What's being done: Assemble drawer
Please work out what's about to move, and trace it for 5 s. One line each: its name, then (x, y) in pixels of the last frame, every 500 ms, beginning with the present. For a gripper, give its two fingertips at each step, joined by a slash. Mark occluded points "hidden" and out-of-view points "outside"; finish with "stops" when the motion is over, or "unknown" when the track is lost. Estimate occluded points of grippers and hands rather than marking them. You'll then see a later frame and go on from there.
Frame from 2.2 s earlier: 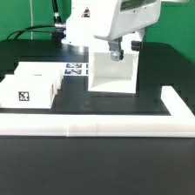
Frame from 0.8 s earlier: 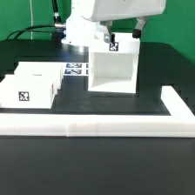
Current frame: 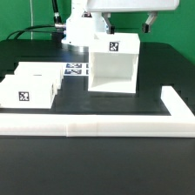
white drawer housing: (114, 63) (114, 63) (114, 63) (113, 63) (112, 63) (114, 65) (112, 77) (113, 82) (115, 79) (121, 76) (128, 72)
gripper: (114, 33)/(143, 32) (117, 35)/(146, 35) (121, 42)/(149, 42) (126, 44)/(144, 44) (134, 45)/(135, 45) (134, 45)/(135, 45) (135, 55)/(136, 55) (137, 61)/(139, 61) (143, 60)/(145, 60) (148, 58)/(149, 58) (144, 58)/(146, 59)

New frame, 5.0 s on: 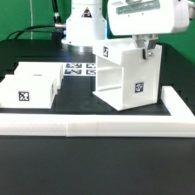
white drawer housing: (128, 72) (136, 74) (143, 79) (147, 82) (150, 84) (152, 85) stops
gripper: (144, 58)/(146, 59) (148, 61)/(149, 61) (155, 66)/(156, 67) (167, 73)/(168, 73) (171, 74)/(172, 74) (168, 72)/(177, 76) (158, 58)/(179, 61) (151, 42)/(178, 42) (120, 44)/(157, 41) (95, 42)/(131, 40) (67, 53)/(101, 50)

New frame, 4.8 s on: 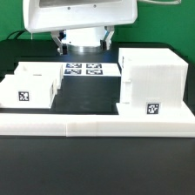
small white drawer: (28, 91) (28, 91) (28, 91) (28, 91) (28, 91) (28, 91) (30, 92) (33, 90) (46, 83) (51, 85) (62, 89)
gripper: (67, 50)/(101, 47) (62, 55)/(95, 52) (37, 79)/(67, 77) (35, 81)/(66, 79) (36, 91)/(66, 90) (42, 93)/(67, 92) (53, 93)/(56, 93) (53, 93)/(55, 93) (65, 80)/(67, 79) (63, 82)/(65, 81) (64, 83)/(65, 83)

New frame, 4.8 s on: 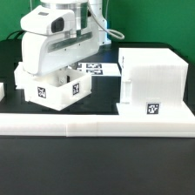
small white drawer: (57, 88) (70, 92) (82, 97) (87, 100) (90, 101) (94, 102) (97, 103) (104, 104) (108, 104) stops
gripper: (65, 83)/(67, 83) (67, 86)/(67, 85) (67, 89)/(67, 88) (76, 95)/(76, 94) (80, 97)/(80, 96) (81, 99)/(81, 98) (84, 99)/(84, 98) (91, 100)/(91, 99) (93, 100)/(93, 99) (94, 101)/(94, 100) (95, 101)/(94, 100)

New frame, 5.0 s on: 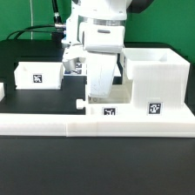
small white drawer: (109, 105) (112, 105) (112, 104) (112, 106) (112, 106) (112, 106) (112, 106) (112, 106) (112, 106) (112, 106) (125, 105)
gripper: (95, 101)/(94, 100) (97, 102)/(97, 101) (97, 102)/(96, 102) (98, 96)/(96, 87) (90, 74)/(88, 64) (77, 73)/(73, 62) (60, 87)/(57, 73) (55, 93)/(54, 77) (67, 102)/(65, 85) (75, 104)/(74, 87) (99, 111)/(97, 93)

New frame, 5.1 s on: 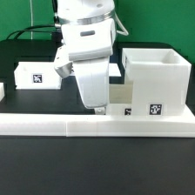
small white drawer: (128, 105) (138, 105) (147, 105) stops
gripper: (100, 111)/(99, 93) (106, 111)/(103, 93) (119, 110)/(113, 90) (89, 103)/(86, 84) (65, 64)/(69, 56) (61, 64)/(67, 56) (38, 61)/(59, 57) (36, 63)/(62, 58) (43, 66)/(70, 65) (45, 76)/(72, 75) (50, 78)/(65, 78)

